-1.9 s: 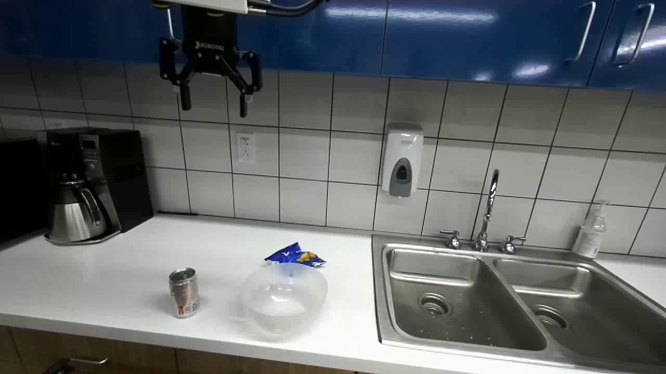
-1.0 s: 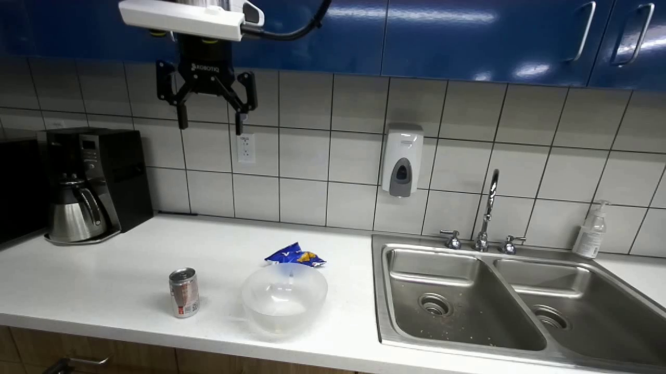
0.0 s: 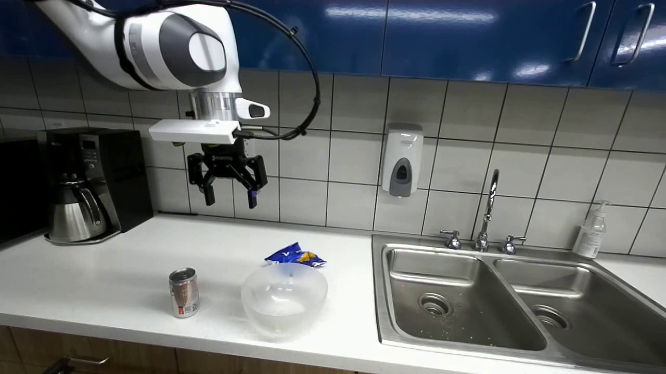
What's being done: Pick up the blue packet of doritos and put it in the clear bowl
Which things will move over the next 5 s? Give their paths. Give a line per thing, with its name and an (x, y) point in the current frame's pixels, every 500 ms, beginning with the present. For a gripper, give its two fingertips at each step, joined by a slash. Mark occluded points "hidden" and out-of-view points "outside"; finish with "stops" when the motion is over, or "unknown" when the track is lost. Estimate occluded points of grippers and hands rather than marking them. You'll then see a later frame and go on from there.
gripper: (253, 206)/(212, 204) (261, 222)/(226, 219) (274, 230)/(244, 227) (290, 237)/(264, 233) (299, 241)/(279, 234) (301, 247)/(284, 239) (304, 255)/(288, 247) stops

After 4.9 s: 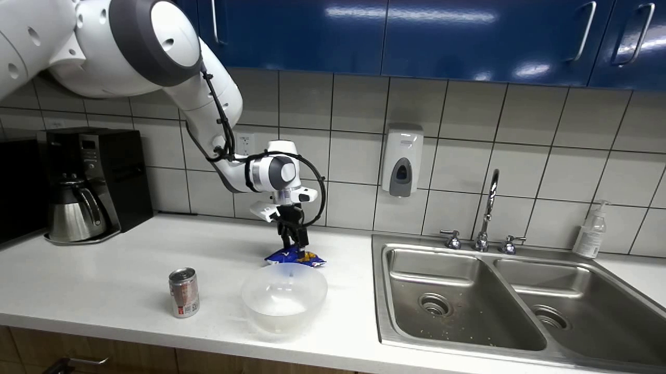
blue Doritos packet: (295, 258) (295, 258) (295, 258) (295, 259) (296, 259) (299, 254) (306, 238) (310, 224) (306, 227) (299, 241) (292, 256)
gripper: (302, 258)/(288, 250) (302, 258)/(288, 250) (302, 259)/(289, 252) (298, 260)/(293, 257) (296, 260)/(296, 259) (298, 253)/(298, 253) (307, 234)/(306, 234) (312, 218)/(312, 218) (305, 223)/(305, 223) (298, 234)/(298, 234) (294, 253)/(293, 253)

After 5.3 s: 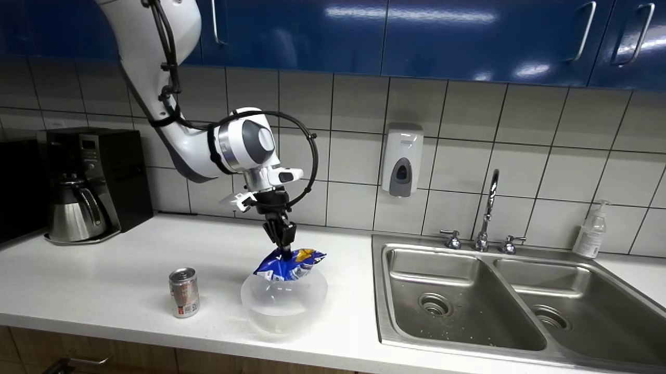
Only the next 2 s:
blue Doritos packet: (288, 265) (288, 280) (288, 296) stops
gripper: (289, 259)/(288, 259) (284, 268)/(284, 268) (284, 278)/(281, 278) (288, 273)/(276, 269) (281, 253)/(264, 247)

